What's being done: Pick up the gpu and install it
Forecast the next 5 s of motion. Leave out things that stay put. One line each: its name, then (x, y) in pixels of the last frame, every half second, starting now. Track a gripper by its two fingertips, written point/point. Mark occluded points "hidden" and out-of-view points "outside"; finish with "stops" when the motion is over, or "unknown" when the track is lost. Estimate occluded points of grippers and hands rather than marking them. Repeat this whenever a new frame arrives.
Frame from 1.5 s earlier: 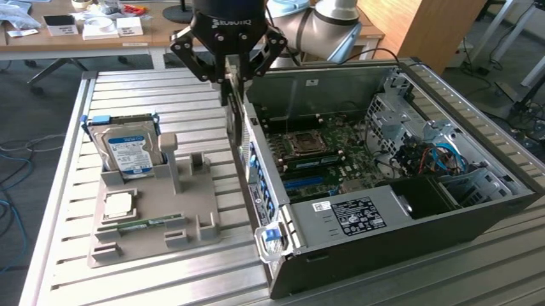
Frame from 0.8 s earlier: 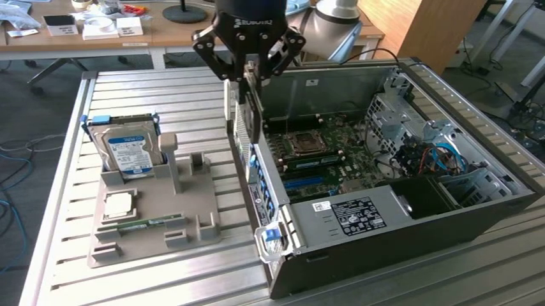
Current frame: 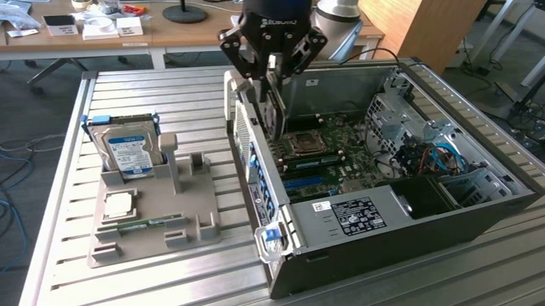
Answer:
graphics card with fan: (276, 101) (287, 100) (297, 100) (308, 99) (318, 98) (326, 96) (335, 95) (342, 94) (346, 94) stops
gripper: (273, 96)/(262, 97) (285, 95)/(274, 96) (298, 94)/(287, 95) (310, 93)/(299, 94) (318, 92)/(308, 93) (326, 92)/(316, 93) (335, 91)/(325, 92) (341, 91)/(331, 91) (346, 90)/(336, 91) stops

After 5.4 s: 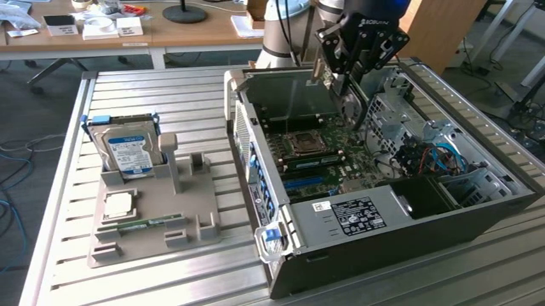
graphics card with fan: (350, 94) (353, 93) (357, 92) (362, 92) (364, 91) (365, 91) (368, 91) (370, 90) (372, 90) (375, 90) (379, 89)
gripper: (349, 90)/(339, 91) (353, 89)/(343, 90) (358, 89)/(348, 90) (363, 89)/(353, 89) (365, 89)/(356, 89) (365, 89)/(356, 89) (366, 88)/(357, 89) (369, 88)/(360, 89) (372, 88)/(362, 89) (376, 88)/(366, 88) (380, 87)/(371, 88)

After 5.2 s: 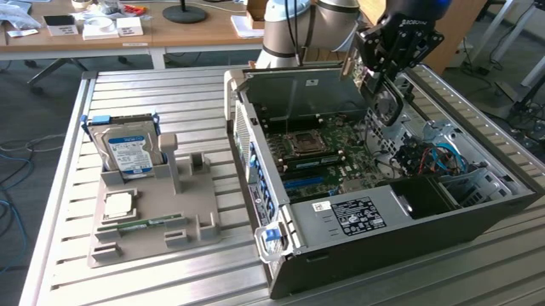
graphics card with fan: (381, 89) (385, 88) (391, 88) (397, 87) (404, 86) (408, 85) (408, 86) (408, 87) stops
gripper: (382, 87)/(373, 88) (387, 87)/(378, 87) (392, 86)/(384, 87) (399, 85)/(390, 86) (406, 85)/(397, 85) (411, 84)/(403, 85) (411, 84)/(403, 85) (410, 87)/(402, 87) stops

